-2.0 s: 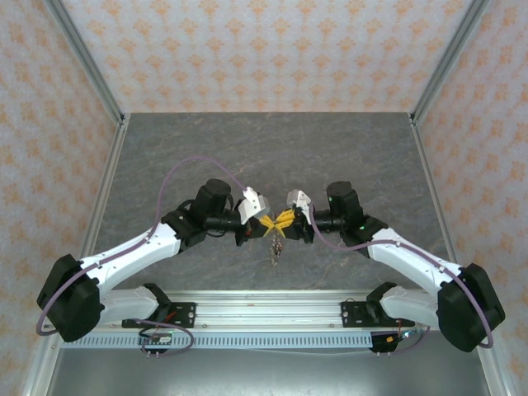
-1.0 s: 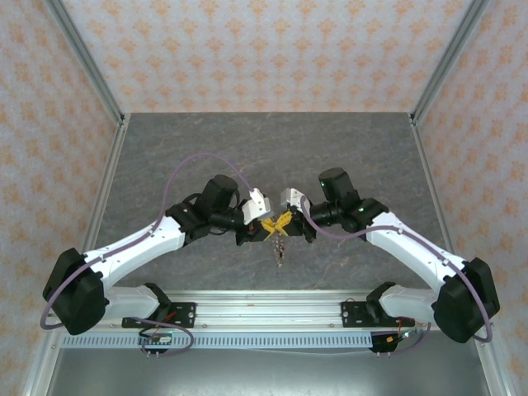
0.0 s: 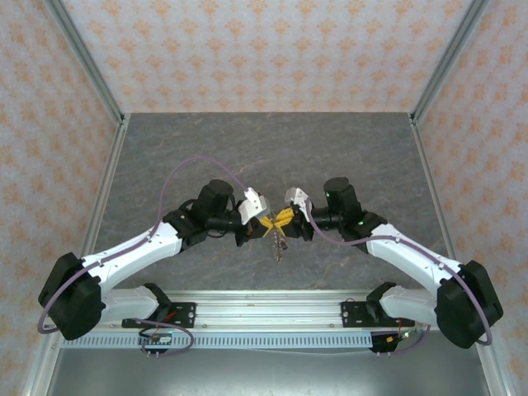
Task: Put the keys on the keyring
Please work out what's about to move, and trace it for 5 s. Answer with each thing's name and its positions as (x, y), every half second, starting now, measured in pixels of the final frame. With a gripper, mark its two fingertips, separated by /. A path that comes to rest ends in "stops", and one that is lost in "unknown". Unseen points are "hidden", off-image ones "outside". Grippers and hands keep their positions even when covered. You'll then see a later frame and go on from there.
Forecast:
key with green tag: (282, 245) (285, 245) (281, 245) (281, 243) (281, 243) (281, 243) (280, 244) (278, 245) (271, 244) stops
robot's left gripper: (273, 227)/(273, 227) (274, 224)/(274, 224) (274, 225)/(274, 225) (274, 222)/(274, 222) (274, 223)/(274, 223) (273, 223)/(273, 223) (270, 224)/(270, 224) (270, 224)/(270, 224) (270, 221)/(272, 225) (268, 217)/(270, 222) (271, 221)/(273, 227)
robot's right gripper: (276, 225)/(277, 220) (279, 221)/(281, 214) (276, 224)/(278, 219) (281, 221)/(284, 210) (276, 224)/(278, 213) (273, 223)/(274, 215) (272, 218)/(272, 217) stops

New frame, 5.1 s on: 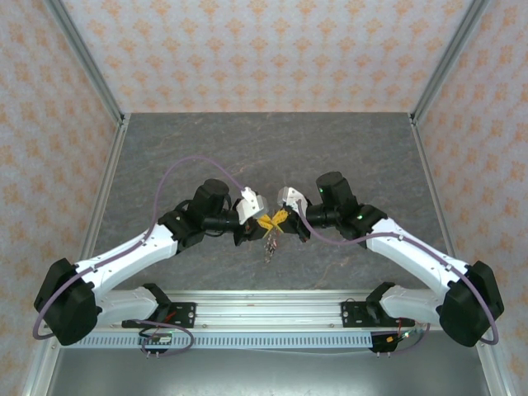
large metal keyring disc: (271, 238) (273, 241) (271, 239) (271, 238) (276, 235) (275, 235) (276, 237) (270, 238) (264, 240) stops
key with green tag: (271, 248) (276, 250) (273, 250) (275, 249) (283, 243) (281, 243) (278, 247) (275, 245) (272, 244) stops
robot's right gripper: (274, 222)/(274, 222) (274, 223)/(274, 223) (274, 221)/(274, 221) (279, 221)/(281, 213) (277, 224)/(278, 221) (275, 226)/(276, 225) (278, 223)/(280, 220) (276, 220)/(277, 217) (273, 221)/(274, 219) (274, 218)/(275, 217) (277, 223)/(278, 222)

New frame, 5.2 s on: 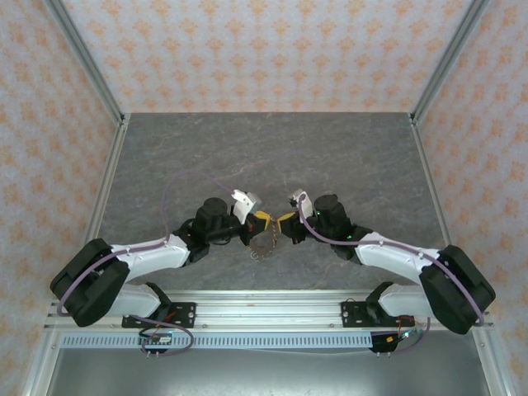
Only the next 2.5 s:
key with red tag: (275, 229) (275, 229) (281, 230) (286, 231) (294, 229) (297, 227)
key with green tag: (273, 241) (273, 241) (273, 234) (272, 228) (272, 223) (271, 222)
robot's left gripper: (270, 218)/(270, 218) (269, 220)/(269, 220) (271, 224)/(271, 224) (266, 214)/(273, 223) (230, 193)/(253, 208) (156, 191)/(187, 190)
robot's right gripper: (278, 221)/(279, 220) (273, 221)/(276, 215) (272, 226)/(274, 222) (279, 218)/(279, 218) (299, 210)/(311, 204) (358, 188)/(376, 191)

